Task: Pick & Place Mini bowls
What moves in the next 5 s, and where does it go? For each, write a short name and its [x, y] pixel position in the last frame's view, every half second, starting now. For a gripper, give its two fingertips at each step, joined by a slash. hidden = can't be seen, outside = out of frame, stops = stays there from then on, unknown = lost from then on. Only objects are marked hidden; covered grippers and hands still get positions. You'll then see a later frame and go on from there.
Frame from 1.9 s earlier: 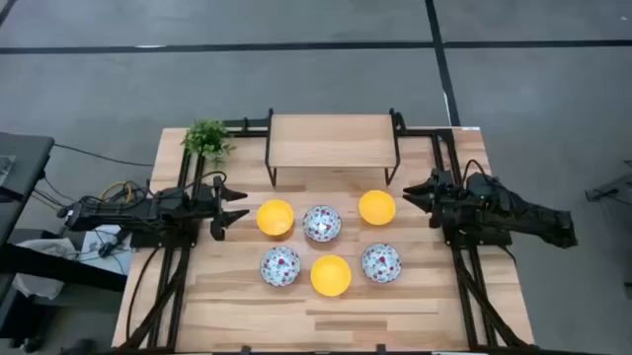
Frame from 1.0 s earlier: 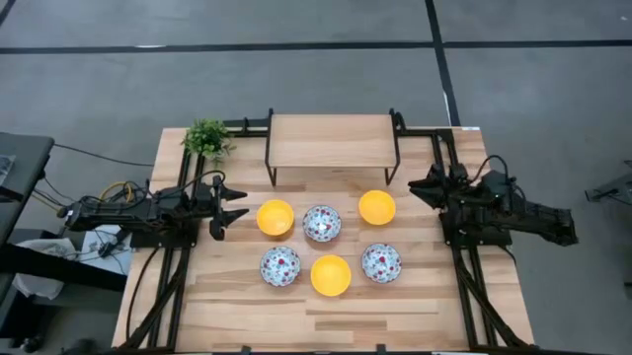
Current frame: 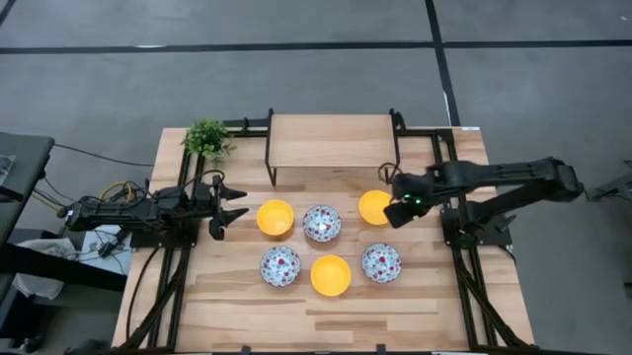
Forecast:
robot's right gripper: [398, 219]/[403, 216] [391, 217]/[400, 214] [389, 218]/[400, 216] [389, 213]/[398, 214] [390, 210]/[392, 210] [389, 210]/[392, 210] [387, 214]/[389, 214] [386, 211]/[391, 211] [387, 212]/[389, 212] [388, 211]/[388, 211] [384, 207]/[384, 207]

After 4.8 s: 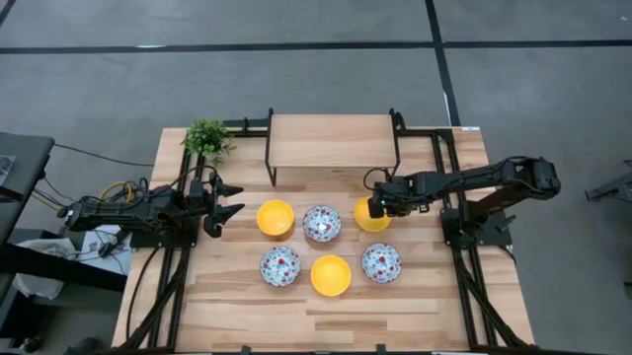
yellow mini bowl: [372, 214] [353, 202] [329, 185] [311, 171] [304, 166] [302, 143] [301, 129] [301, 129] [301, 130] [293, 133] [289, 128]
robot's left gripper: [245, 190]/[245, 205] [243, 188]/[240, 200] [236, 182]/[231, 194] [229, 178]/[222, 190] [223, 175]/[215, 186] [236, 179]/[229, 190] [243, 183]/[238, 194] [245, 184]/[241, 195] [246, 184]/[242, 195] [246, 184]/[242, 195] [245, 166]/[242, 176]
robot's right gripper: [389, 212]/[389, 212] [370, 198]/[370, 198] [345, 176]/[345, 176] [327, 150]/[327, 150] [323, 154]/[323, 154] [316, 139]/[316, 139] [325, 107]/[325, 107] [316, 115]/[316, 115] [318, 126]/[318, 126] [307, 127]/[307, 127] [306, 118]/[306, 118]

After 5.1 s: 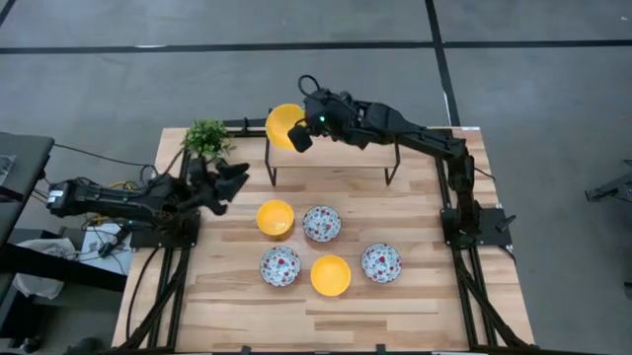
yellow mini bowl: [288, 126] [302, 116] [300, 117] [290, 120] [287, 122] [287, 126] [284, 133] [280, 134] [279, 133] [285, 142] [301, 149]
robot's left gripper: [253, 165]/[252, 176] [260, 146]/[269, 160] [264, 131]/[276, 144] [262, 126]/[275, 138] [260, 125]/[273, 136] [259, 124]/[273, 135] [261, 125]/[272, 135] [267, 130]/[268, 130] [267, 126]/[267, 126] [269, 129]/[269, 129] [291, 144]/[291, 144]
robot's right gripper: [306, 114]/[306, 114] [324, 110]/[324, 110] [323, 114]/[323, 114] [315, 117]/[315, 117] [310, 117]/[310, 117] [308, 123]/[308, 123] [301, 130]/[301, 130] [296, 134]/[296, 134] [290, 149]/[298, 138] [331, 151]/[342, 136] [365, 158]/[372, 145]

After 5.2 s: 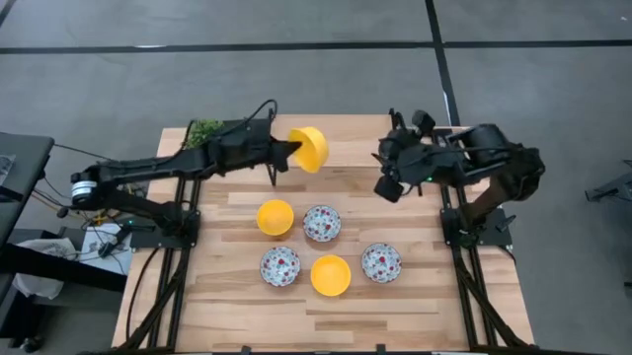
yellow mini bowl: [308, 149] [305, 136] [299, 126] [296, 128] [297, 130] [297, 130] [298, 128] [300, 126] [303, 138] stops
robot's left gripper: [302, 142]/[302, 142] [296, 128]/[296, 128] [286, 128]/[286, 128] [283, 133]/[283, 133] [284, 134]/[284, 134] [285, 135]/[285, 135] [289, 125]/[289, 125] [285, 132]/[285, 132] [287, 141]/[287, 141] stops
robot's right gripper: [373, 156]/[379, 144] [377, 179]/[380, 171] [381, 184]/[382, 177] stops

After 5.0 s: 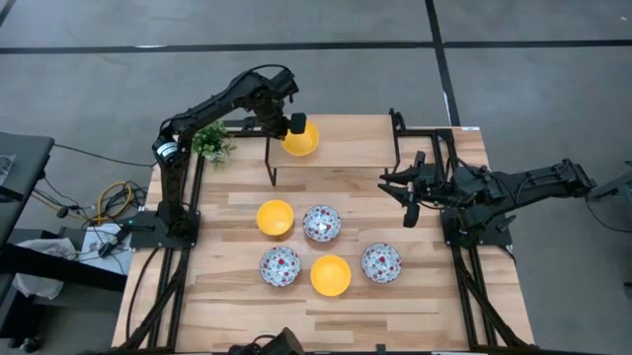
robot's left gripper: [282, 140]/[284, 140] [281, 137]/[284, 137] [278, 123]/[282, 123] [282, 167]/[286, 169] [278, 206]/[282, 209] [261, 217]/[266, 219] [244, 213]/[248, 215] [251, 211]/[255, 212] [259, 215]/[264, 216] stops

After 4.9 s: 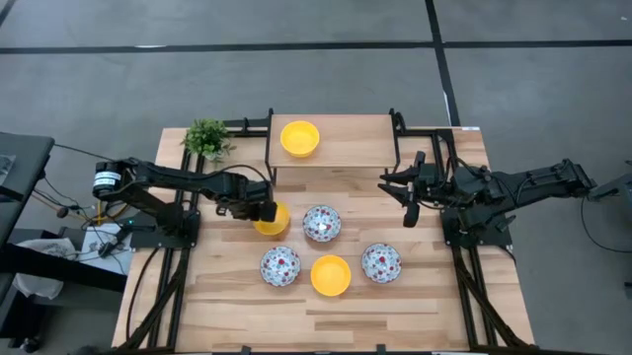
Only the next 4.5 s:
yellow mini bowl: [271, 218] [273, 218] [270, 219] [270, 210] [278, 191] [293, 142] [302, 108] [300, 104] [297, 115] [296, 127]
robot's left gripper: [253, 217]/[257, 218] [257, 216]/[261, 217] [257, 218]/[257, 219] [260, 210]/[260, 210] [278, 185]/[278, 185] [293, 130]/[293, 130] [295, 84]/[295, 84] [288, 103]/[288, 103] [284, 116]/[284, 116] [285, 128]/[285, 128]

